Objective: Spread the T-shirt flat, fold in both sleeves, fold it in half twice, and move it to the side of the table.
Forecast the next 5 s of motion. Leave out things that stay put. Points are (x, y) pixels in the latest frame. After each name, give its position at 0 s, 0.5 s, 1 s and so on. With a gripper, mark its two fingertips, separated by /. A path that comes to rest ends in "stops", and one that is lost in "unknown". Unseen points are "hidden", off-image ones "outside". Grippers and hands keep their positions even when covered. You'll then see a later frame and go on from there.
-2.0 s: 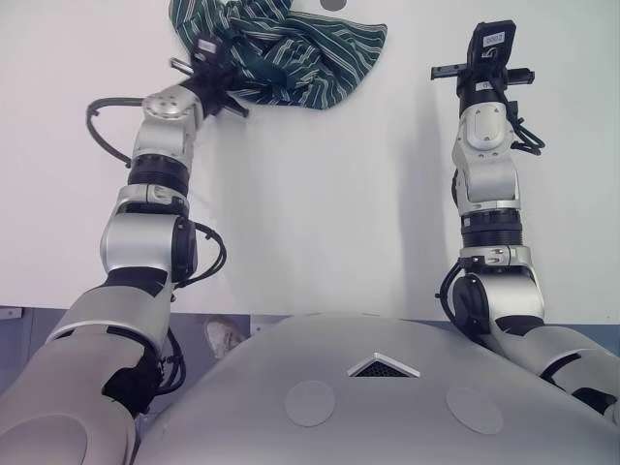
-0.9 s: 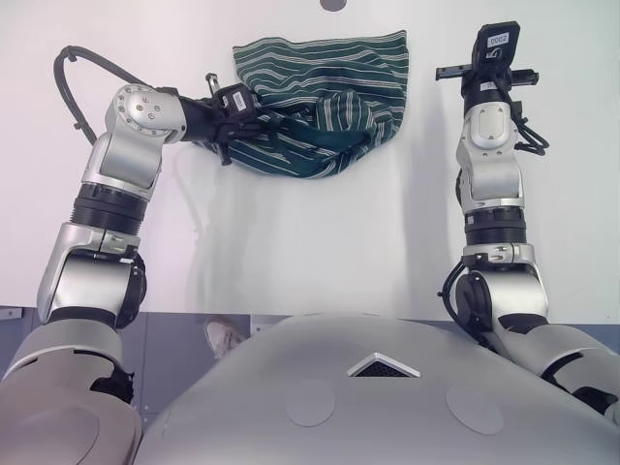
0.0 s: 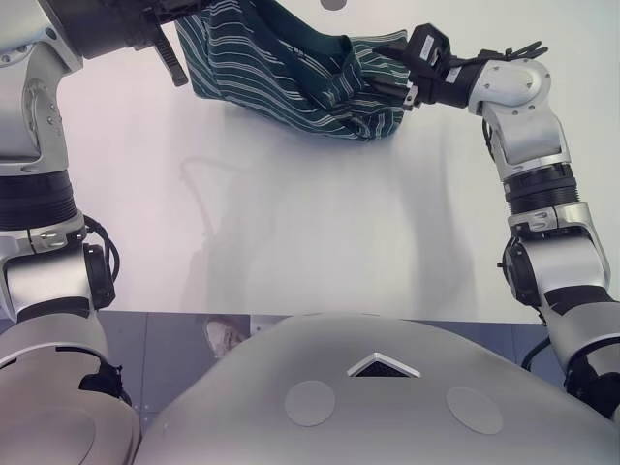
green striped T-shirt: (295, 71) (298, 79) (325, 27) (341, 20) (339, 90) (338, 129) (337, 168) (347, 166) (359, 152) (367, 144) (369, 143)
left gripper: (223, 0)/(229, 0) (246, 0)/(250, 8) outside outside (244, 114)/(244, 120) (239, 142)/(239, 148) (234, 170)/(234, 176) (235, 173)/(235, 178) (237, 170)/(237, 175) (253, 158)/(254, 163) (291, 134)/(293, 140)
right gripper: (366, 81)/(373, 49) (347, 92)/(347, 86) outside outside (424, 155)/(424, 149) (433, 167)/(433, 161) (442, 179)/(442, 173) (428, 130)/(430, 124) (409, 66)/(412, 60) (419, 59)/(427, 53) (473, 137)/(489, 131)

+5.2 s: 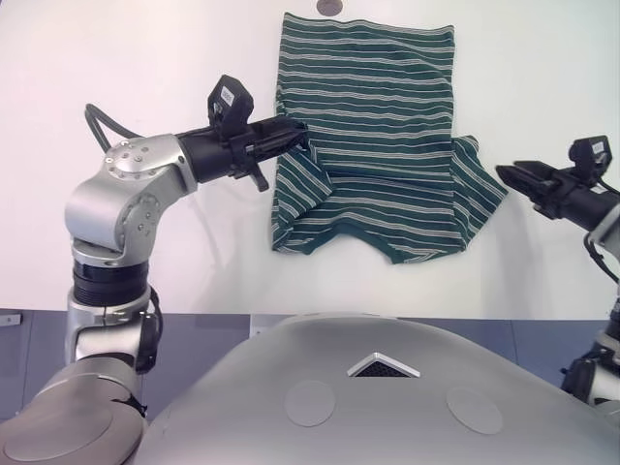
green striped T-shirt: (370, 142) (370, 142) (367, 140) (364, 139) (362, 137) (361, 153) (361, 146) (363, 100) (362, 98) (351, 110) (336, 128)
left gripper: (306, 125)/(308, 131) (309, 119)/(311, 124) (292, 127)/(297, 138) (275, 135)/(284, 152) (278, 179)/(277, 200) (277, 226)/(272, 242) (280, 166)/(281, 172) (292, 27)/(294, 33) (316, 61)/(317, 68) (331, 102)/(330, 109) (278, 102)/(279, 116)
right gripper: (495, 168)/(513, 162) (493, 195)/(498, 190) (453, 189)/(463, 169) (414, 183)/(427, 148) (422, 219)/(428, 197) (427, 249)/(428, 239) (439, 182)/(441, 175) (451, 53)/(455, 47) (428, 54)/(431, 49) (385, 117)/(386, 109) (367, 203)/(368, 188)

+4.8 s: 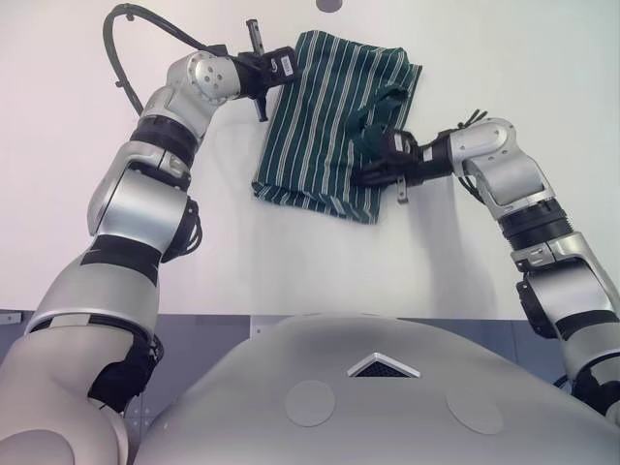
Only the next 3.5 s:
green striped T-shirt: (336, 128) (336, 128) (338, 130) (339, 133) (328, 113) (400, 102) (525, 101) (575, 122)
left gripper: (300, 66)/(300, 75) (245, 157)/(247, 179) (263, 143)/(263, 158) (280, 130)/(280, 138) (260, 46)/(265, 50) (233, 15)/(242, 16) (234, 43)/(239, 43) (241, 57)/(247, 56)
right gripper: (353, 181)/(353, 173) (389, 235)/(391, 210) (397, 182)/(399, 165) (405, 129)/(406, 120) (375, 88)/(379, 80) (419, 76)/(425, 66) (521, 73)/(527, 67) (557, 8)/(565, 6)

